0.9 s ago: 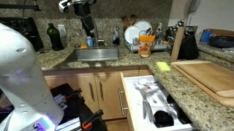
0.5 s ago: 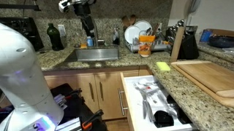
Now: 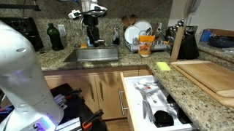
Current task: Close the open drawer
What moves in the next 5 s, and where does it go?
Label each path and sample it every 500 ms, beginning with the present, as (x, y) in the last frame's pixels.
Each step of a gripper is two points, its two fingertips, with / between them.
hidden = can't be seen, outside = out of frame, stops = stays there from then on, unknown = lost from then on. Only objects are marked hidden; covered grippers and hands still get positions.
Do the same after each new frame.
gripper: (97, 47)/(92, 44) (98, 50)/(93, 48) (97, 61)/(93, 57) (95, 71)/(92, 67) (95, 72)/(92, 68) (99, 78)/(97, 73) (99, 78)/(97, 73) (101, 80)/(100, 75) (111, 84)/(113, 79) (111, 85)/(114, 80) (112, 90)/(119, 87)

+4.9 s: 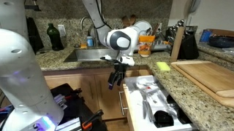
wooden cutlery drawer: (153, 106) (153, 105) (161, 105) (167, 104) (172, 104) (173, 104) (181, 103) (187, 103) (187, 103) (191, 103) (193, 102)
gripper: (111, 89)/(118, 85) (111, 90)/(119, 87) (119, 95)/(129, 92) (133, 100)/(142, 95) (133, 94)/(142, 87) (135, 102)/(143, 95) (150, 103)/(160, 96) (146, 99)/(154, 92) (143, 95)/(149, 88) (151, 100)/(157, 92) (144, 102)/(150, 94)

